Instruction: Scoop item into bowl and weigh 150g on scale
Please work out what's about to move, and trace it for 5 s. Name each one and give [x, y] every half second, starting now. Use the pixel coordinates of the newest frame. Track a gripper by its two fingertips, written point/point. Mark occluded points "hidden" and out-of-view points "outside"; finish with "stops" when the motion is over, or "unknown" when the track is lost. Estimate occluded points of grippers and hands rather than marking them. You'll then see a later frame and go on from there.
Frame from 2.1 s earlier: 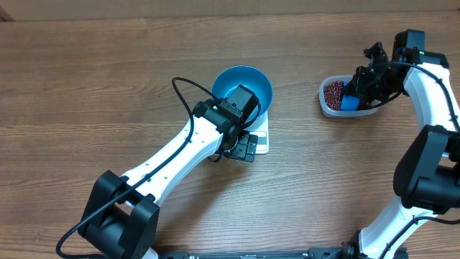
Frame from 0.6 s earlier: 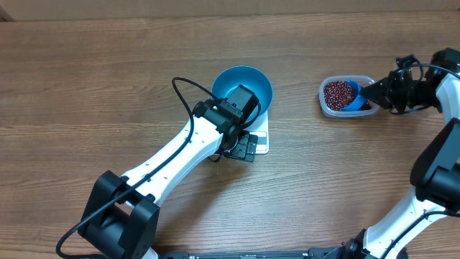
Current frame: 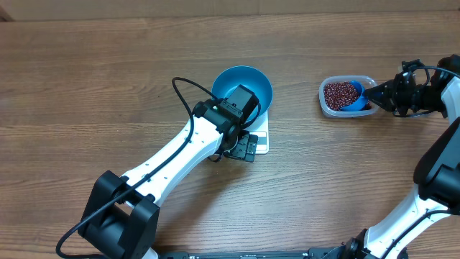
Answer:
blue measuring scoop: [356, 96] [358, 95] [361, 95] [362, 85] [364, 76] [359, 64] [345, 50] [330, 36] [301, 46] [275, 58] [260, 77]
robot's right gripper: [363, 94]/[363, 94] [367, 94]/[367, 94] [373, 95]/[373, 95] [371, 93]/[371, 93] [373, 83]/[373, 83] [382, 71]/[382, 71] [371, 70]/[371, 70] [345, 37]/[345, 37] [305, 39]/[305, 39] [285, 56]/[285, 56] [268, 67]/[268, 67]

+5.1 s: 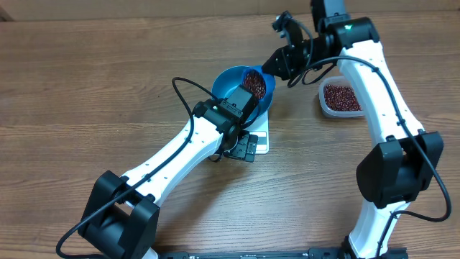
blue measuring scoop: [257, 81] [252, 80] [246, 78] [247, 72] [246, 68] [245, 66] [245, 64] [247, 60] [270, 52] [311, 65] [354, 79]
robot's right gripper: [265, 69]/[265, 69] [256, 67]/[256, 67] [249, 67]/[249, 67] [251, 61]/[251, 61] [243, 67]/[243, 67] [244, 65]/[244, 65] [244, 64]/[244, 64] [246, 63]/[246, 63] [271, 42]/[271, 42] [317, 51]/[317, 51] [355, 64]/[355, 64]

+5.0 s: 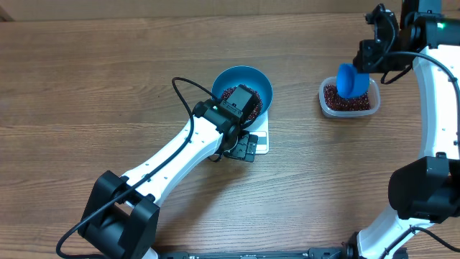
blue measuring scoop: [354, 79] [357, 83] [360, 87] [360, 87] [360, 87] [361, 87] [366, 88] [365, 89] [356, 94] stops
robot's left gripper: [213, 147]/[247, 153] [213, 147]/[247, 153] [218, 144]/[247, 149] [209, 146]/[245, 151] [208, 152]/[242, 160] [207, 151]/[241, 159] [203, 147]/[237, 152] [204, 143]/[238, 150] stops
robot's right gripper: [355, 64]/[355, 64] [360, 73]/[360, 73] [360, 71]/[360, 71] [360, 70]/[360, 70] [360, 68]/[360, 68] [361, 71]/[361, 71] [364, 71]/[364, 71] [364, 71]/[364, 71] [349, 85]/[349, 85] [345, 86]/[345, 86] [362, 89]/[362, 89]

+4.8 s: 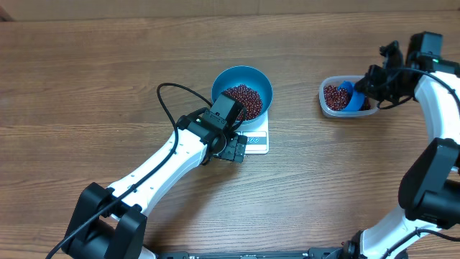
blue measuring scoop: [353, 96] [358, 93] [358, 77] [340, 67] [311, 72] [282, 78] [262, 79] [253, 77] stops
robot's right gripper: [356, 87]/[356, 87] [372, 87]/[372, 87] [377, 71]/[377, 71] [334, 55]/[334, 55] [283, 62]/[283, 62] [273, 67]/[273, 67] [258, 63]/[258, 63] [254, 64]/[254, 64] [247, 68]/[247, 68] stops

